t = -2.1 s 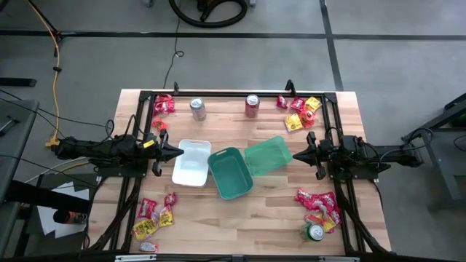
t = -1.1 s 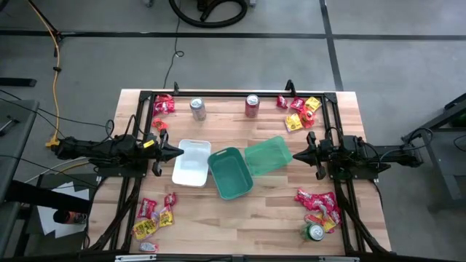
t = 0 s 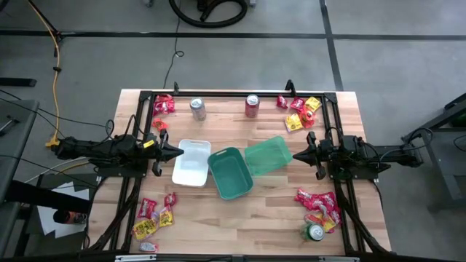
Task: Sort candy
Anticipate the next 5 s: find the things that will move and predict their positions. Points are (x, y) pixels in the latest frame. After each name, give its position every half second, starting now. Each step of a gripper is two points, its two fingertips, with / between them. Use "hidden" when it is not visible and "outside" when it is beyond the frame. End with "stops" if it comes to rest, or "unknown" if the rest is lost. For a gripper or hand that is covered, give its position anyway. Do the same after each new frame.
yellow candy packet: (293, 122) (293, 122) (293, 122) (293, 122) (293, 122) (293, 123) (293, 123) (283, 136) (272, 149) (261, 162) (261, 161)
robot's right gripper: (293, 157)/(293, 157) (293, 157)/(293, 157) (293, 156)/(293, 156) (328, 103)/(328, 103) (292, 114)/(297, 113) (287, 124)/(296, 123) (290, 127)/(292, 126) (270, 134)/(271, 134) (265, 155)/(266, 153) (268, 159)/(271, 150) (288, 125)/(297, 120)

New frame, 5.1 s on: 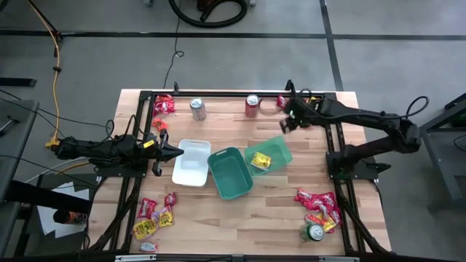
yellow candy packet: (326, 222) (326, 222) (326, 222) (326, 222) (326, 222) (326, 222) (326, 222) (320, 221) (313, 218) stops
orange-red candy packet: (315, 219) (315, 219) (315, 219) (315, 219) (315, 219) (314, 219) (314, 219) (306, 211) (296, 205) (292, 204) (292, 204)
red candy packet: (304, 197) (304, 197) (304, 197) (303, 198) (302, 198) (304, 197) (304, 197) (302, 196) (298, 191) (293, 187) (293, 186)
robot's right gripper: (290, 120)/(301, 117) (307, 104)/(317, 106) (296, 107)/(305, 108) (306, 173)/(314, 168) (325, 215)/(334, 210) (328, 223)/(339, 220) (326, 228)/(335, 223) (317, 221)/(327, 217) (301, 208)/(310, 203) (312, 215)/(320, 208) (311, 214)/(319, 208)

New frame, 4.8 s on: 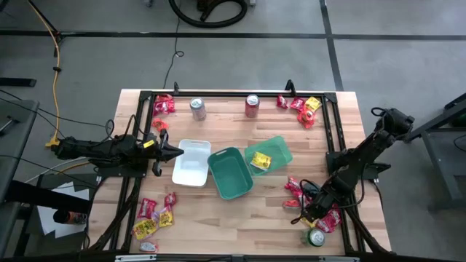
yellow candy packet: (310, 218) (310, 218) (313, 218) (301, 202) (271, 167) (254, 148) (253, 140) (257, 144) (263, 157) stops
robot's left gripper: (183, 153)/(183, 153) (183, 153)/(183, 153) (183, 153)/(183, 153) (183, 153)/(183, 153) (183, 153)/(183, 153) (183, 152)/(183, 152) (172, 125)/(172, 125) (199, 120)/(199, 120) (204, 123)/(204, 124) (203, 149)/(201, 153) (171, 207)/(165, 213)
robot's right gripper: (310, 216)/(317, 209) (311, 215)/(318, 209) (316, 214)/(317, 213) (309, 204)/(309, 204) (270, 161)/(270, 161) (252, 144)/(252, 144) (251, 138)/(251, 138) (259, 151)/(259, 151) (268, 154)/(271, 150) (254, 148)/(256, 141) (251, 140)/(255, 135)

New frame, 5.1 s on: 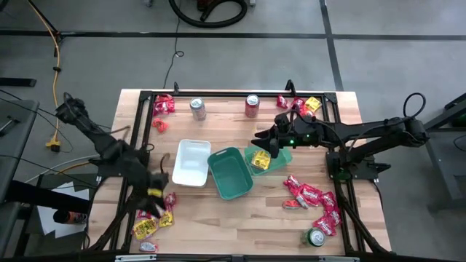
yellow candy packet: (166, 217) (166, 217) (166, 217) (172, 213) (193, 190) (215, 167) (238, 150) (263, 154) (261, 154) stops
robot's left gripper: (164, 212)/(159, 218) (157, 213)/(158, 220) (161, 210)/(162, 217) (162, 211)/(163, 218) (166, 220)/(166, 220) (205, 154)/(205, 154) (238, 147)/(238, 147) (261, 154)/(261, 155) (258, 149)/(260, 158) (257, 152)/(258, 162) (258, 151)/(259, 162)
robot's right gripper: (252, 142)/(255, 136) (257, 151)/(260, 142) (261, 153)/(265, 144) (261, 153)/(265, 144) (260, 152)/(264, 144) (251, 150)/(252, 142) (252, 149)/(250, 139) (251, 143)/(251, 133) (251, 143)/(251, 133) (256, 151)/(259, 143) (257, 155)/(263, 147)

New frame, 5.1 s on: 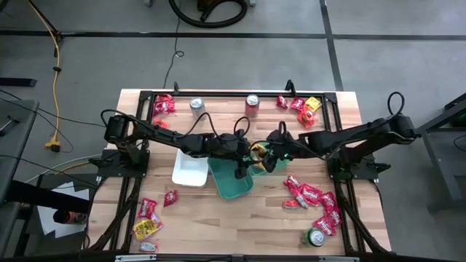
yellow candy packet: (258, 151) (262, 151) (265, 151) stops
robot's left gripper: (258, 151)/(258, 162) (243, 139)/(244, 150) (211, 127)/(214, 136) (201, 131)/(203, 140) (198, 119)/(202, 127) (198, 112)/(203, 119) (198, 108)/(203, 115) stops
robot's right gripper: (259, 155)/(265, 148) (262, 145)/(268, 137) (275, 117)/(285, 112) (296, 95)/(307, 98) (308, 94)/(318, 97) (310, 108)/(319, 113) (310, 106)/(317, 114) (312, 103)/(317, 111) (306, 103)/(312, 111) (311, 105)/(315, 114) (311, 99)/(316, 107)

